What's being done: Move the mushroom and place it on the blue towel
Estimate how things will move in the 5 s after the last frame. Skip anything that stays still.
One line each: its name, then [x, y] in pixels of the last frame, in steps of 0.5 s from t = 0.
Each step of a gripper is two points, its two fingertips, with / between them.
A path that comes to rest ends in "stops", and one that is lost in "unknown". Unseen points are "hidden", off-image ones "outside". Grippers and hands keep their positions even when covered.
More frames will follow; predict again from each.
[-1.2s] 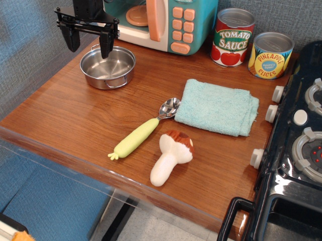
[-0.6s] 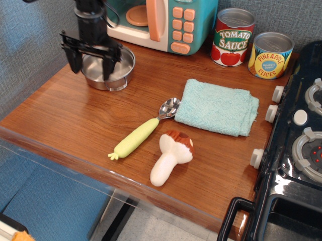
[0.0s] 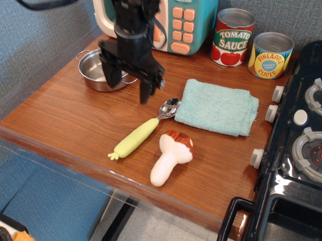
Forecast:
plush mushroom with brown cap: [172, 156] [172, 155] [169, 154] [166, 152] [162, 147] [163, 129] [180, 78] [202, 76] [202, 85] [201, 91] [201, 91]
black robot gripper: [112, 87]/[143, 103] [130, 111]/[161, 129] [137, 121]/[169, 140] [144, 131]/[176, 151] [148, 136]/[178, 154] [152, 125]/[176, 136] [172, 77]/[195, 84] [192, 76]/[215, 84] [189, 79]/[216, 91] [184, 74]/[215, 88] [177, 64]/[209, 78]

